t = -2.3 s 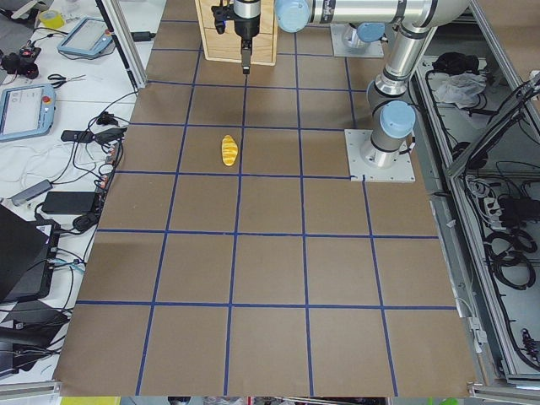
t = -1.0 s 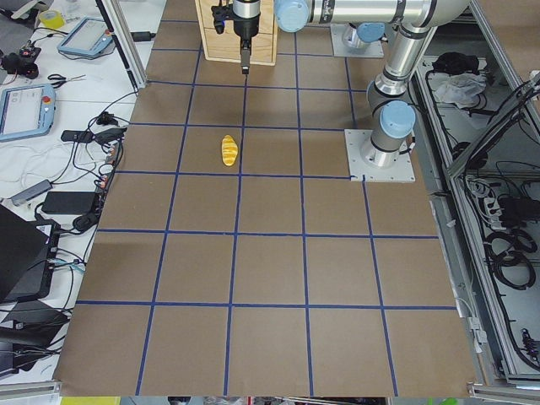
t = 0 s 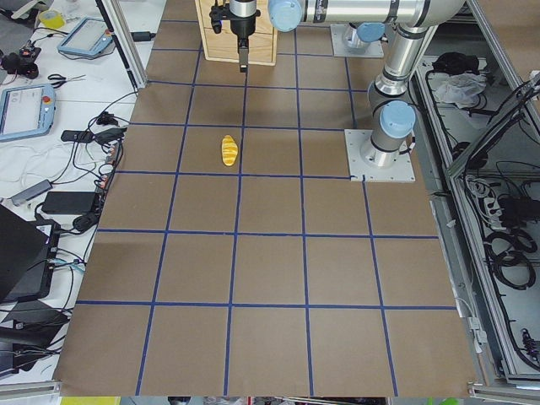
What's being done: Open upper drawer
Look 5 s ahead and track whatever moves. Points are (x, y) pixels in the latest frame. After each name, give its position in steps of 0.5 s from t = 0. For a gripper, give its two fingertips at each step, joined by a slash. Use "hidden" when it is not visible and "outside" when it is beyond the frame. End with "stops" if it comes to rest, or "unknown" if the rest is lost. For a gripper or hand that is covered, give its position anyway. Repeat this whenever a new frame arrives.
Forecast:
robot's left gripper: (245, 74)/(244, 56) (243, 61)/(240, 44) (242, 50)/(239, 33) (240, 41)/(236, 24) (239, 35)/(235, 17) (239, 33)/(235, 15) (239, 31)/(235, 13) (240, 32)/(236, 14) (240, 34)/(236, 16) stops

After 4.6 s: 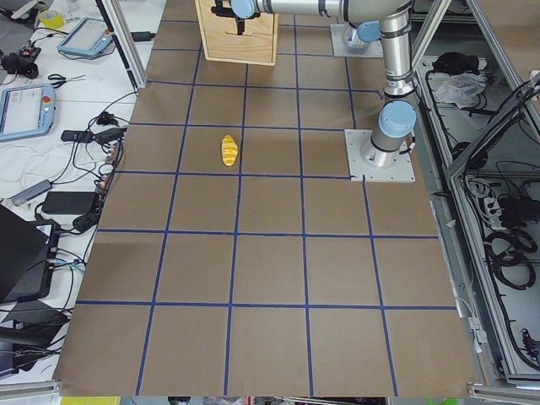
wooden drawer with black handle: (236, 16) (236, 17) (235, 17) (235, 18) (235, 18) (235, 20) (234, 22) (234, 24) stops
robot's left gripper: (240, 35)/(236, 17) (239, 37)/(235, 20) (238, 38)/(234, 20) (238, 39)/(234, 22) (238, 39)/(234, 22) (236, 41)/(233, 24) (235, 43)/(232, 26) (233, 45)/(230, 28) (231, 47)/(228, 30) stops

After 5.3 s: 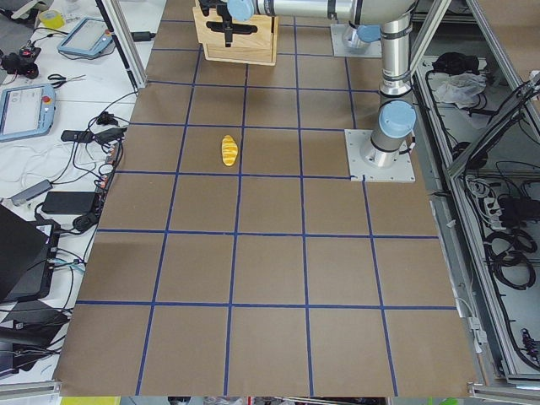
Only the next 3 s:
robot's left gripper: (228, 48)/(226, 31) (229, 48)/(226, 31) (224, 55)/(223, 38) (222, 66)/(223, 49) (227, 76)/(229, 59) (233, 79)/(235, 62) (234, 80)/(236, 62)

